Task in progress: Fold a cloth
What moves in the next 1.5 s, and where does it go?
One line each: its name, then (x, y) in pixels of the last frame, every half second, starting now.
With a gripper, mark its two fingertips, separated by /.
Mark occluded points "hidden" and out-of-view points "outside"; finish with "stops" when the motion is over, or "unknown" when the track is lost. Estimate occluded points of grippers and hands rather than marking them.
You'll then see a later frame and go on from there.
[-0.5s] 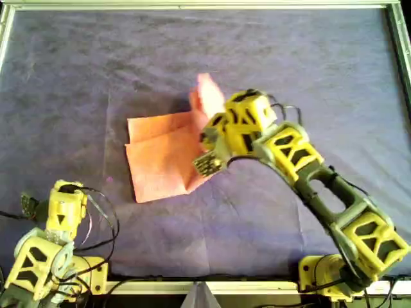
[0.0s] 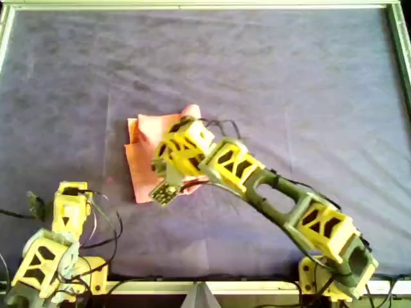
right gripper: (155, 162)/(160, 164) (141, 167)/(146, 168) (131, 164)/(146, 167) (140, 171)/(155, 170)

